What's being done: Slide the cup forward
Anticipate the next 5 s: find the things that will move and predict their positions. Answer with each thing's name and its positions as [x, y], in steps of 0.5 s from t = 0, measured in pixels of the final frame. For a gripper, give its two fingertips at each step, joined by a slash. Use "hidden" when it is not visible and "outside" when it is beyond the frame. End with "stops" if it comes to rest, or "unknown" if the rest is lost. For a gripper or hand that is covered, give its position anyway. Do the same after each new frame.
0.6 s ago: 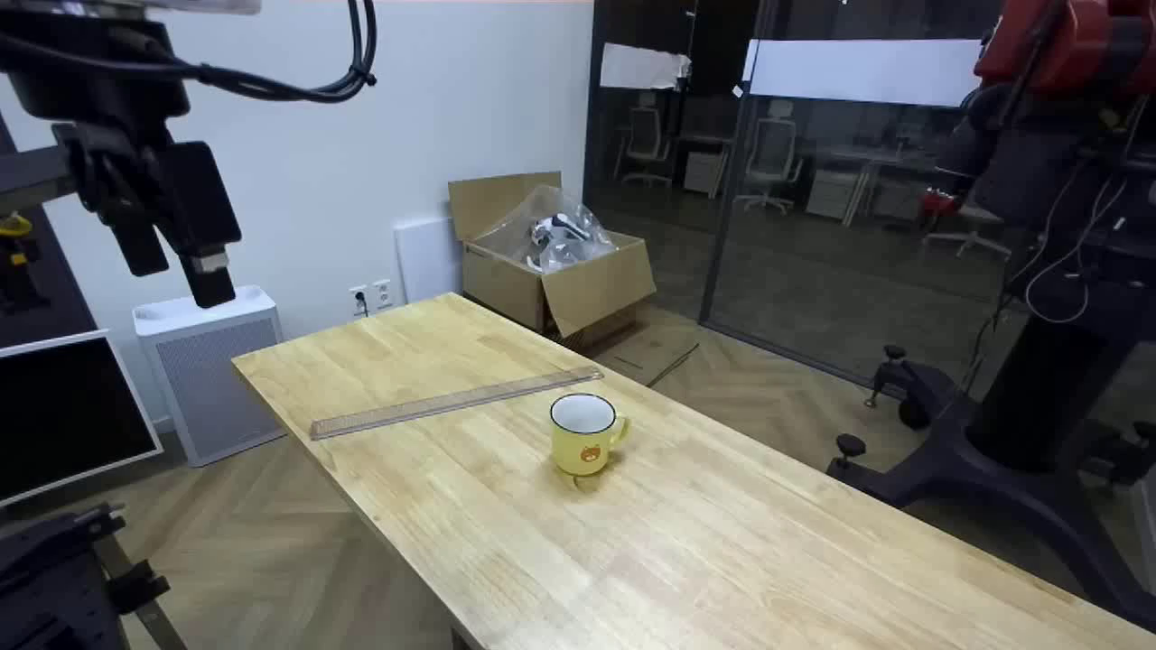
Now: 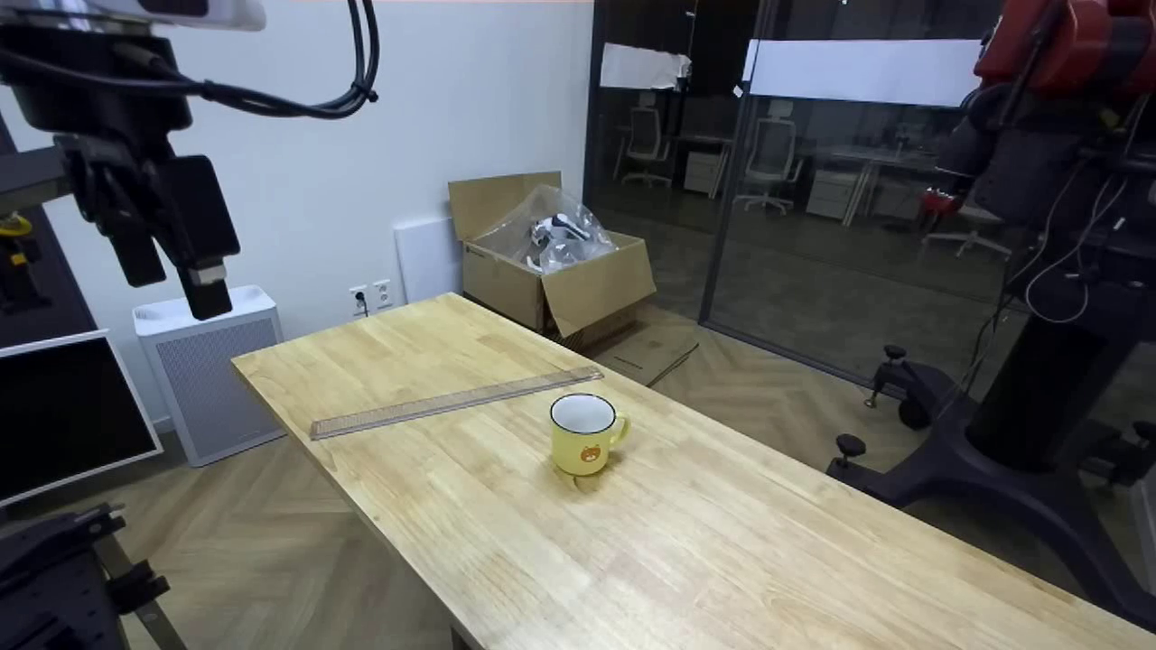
gripper: [213, 308]/[152, 279] [222, 303]/[161, 274] [359, 333]/[308, 305] [479, 409]/[409, 368] [520, 404]/[438, 373] [538, 410]/[456, 381] [613, 421]/[538, 396] [626, 406]/[565, 386] [629, 414]/[568, 395] [628, 433]/[568, 416] [642, 432]/[583, 418]

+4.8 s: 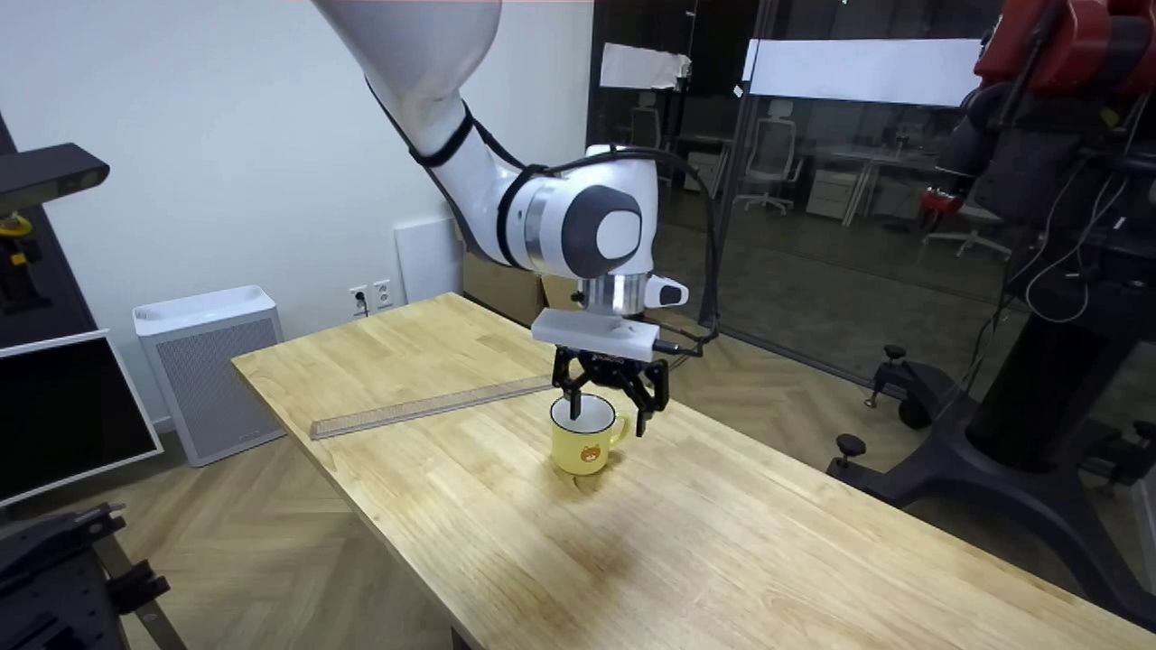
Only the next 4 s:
yellow mug: [585, 433] [583, 433] [581, 432] [578, 430] [568, 420] [528, 441] [482, 466] stops
gripper: [638, 433]/[578, 418] [646, 435]/[588, 421] [634, 436]/[593, 425] [606, 422]/[594, 418] [592, 413]/[587, 411] [556, 430]/[551, 428] [506, 468]/[501, 464] [508, 480]/[480, 460] [532, 454]/[478, 420]

